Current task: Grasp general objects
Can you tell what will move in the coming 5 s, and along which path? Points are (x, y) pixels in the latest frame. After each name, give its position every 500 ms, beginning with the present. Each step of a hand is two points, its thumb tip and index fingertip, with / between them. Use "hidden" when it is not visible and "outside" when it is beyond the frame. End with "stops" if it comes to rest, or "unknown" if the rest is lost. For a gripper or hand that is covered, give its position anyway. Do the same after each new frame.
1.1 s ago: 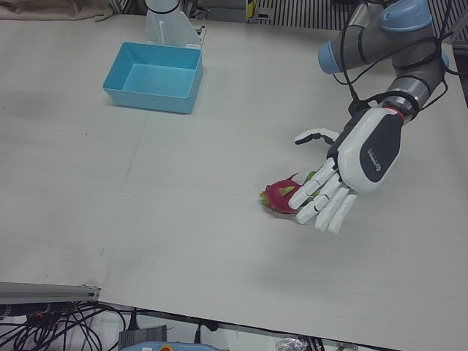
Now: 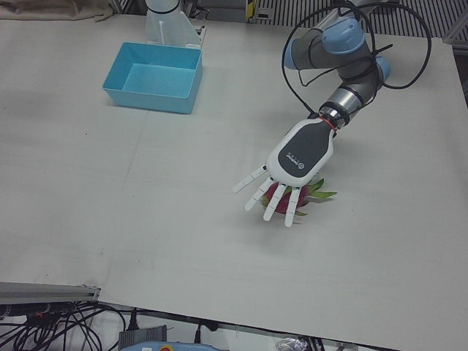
five-fingered robot hand: (280, 162)/(235, 190) (277, 165)/(232, 194) (276, 168)/(232, 198) (282, 172)/(241, 203) (289, 176)/(250, 209) (293, 179)/(255, 214) (295, 182)/(259, 218) (298, 184)/(263, 222) (296, 183)/(270, 219) (295, 181)/(276, 216) (294, 179)/(283, 214)

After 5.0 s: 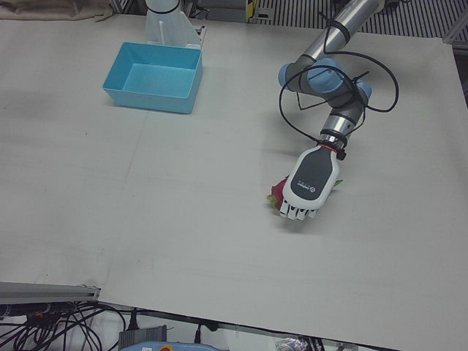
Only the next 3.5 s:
pink dragon fruit: (297, 191) (282, 183) (260, 170) (208, 140) (162, 91) (127, 47) (127, 41) (127, 36)
five-fingered robot hand: (294, 179)/(283, 214) (279, 168)/(268, 205) (256, 153)/(244, 193) (203, 120)/(191, 163) (159, 70)/(138, 113) (126, 26)/(97, 68) (127, 22)/(98, 60) (128, 18)/(99, 52)

